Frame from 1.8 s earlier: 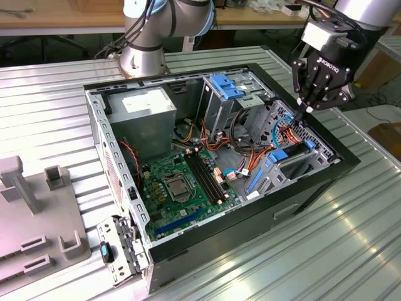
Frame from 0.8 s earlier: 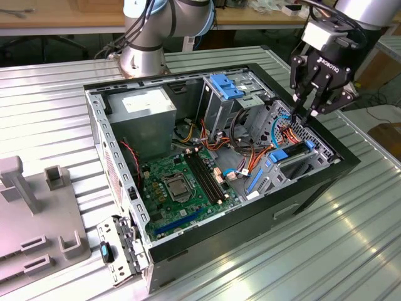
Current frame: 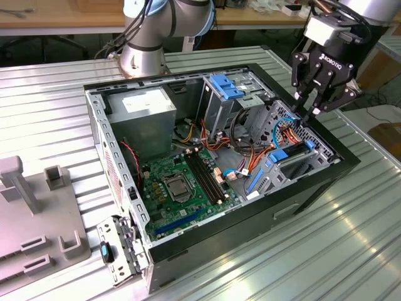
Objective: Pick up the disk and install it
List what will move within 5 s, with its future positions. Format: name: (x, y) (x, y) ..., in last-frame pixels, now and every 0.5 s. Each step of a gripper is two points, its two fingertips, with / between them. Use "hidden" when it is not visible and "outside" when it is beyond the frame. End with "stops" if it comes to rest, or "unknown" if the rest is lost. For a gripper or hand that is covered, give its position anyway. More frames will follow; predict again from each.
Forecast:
gripper: (300, 111)/(310, 119) (297, 110)/(308, 118) (295, 111)/(305, 119) (296, 115)/(307, 122) (298, 117)/(309, 124) (299, 120)/(309, 126) (298, 121)/(309, 127) (302, 123)/(305, 125) stops

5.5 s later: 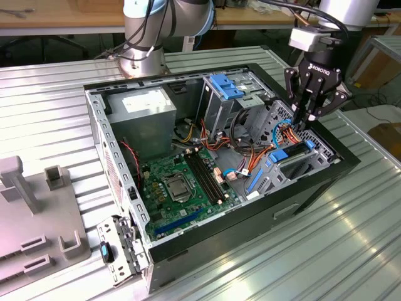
gripper: (299, 122)/(307, 127) (299, 122)/(307, 126) (300, 121)/(308, 126) (302, 122)/(306, 125) (302, 123)/(305, 125) (297, 125)/(300, 127) (300, 125)/(302, 127) (301, 132)/(304, 134) (303, 137)/(305, 139) stops

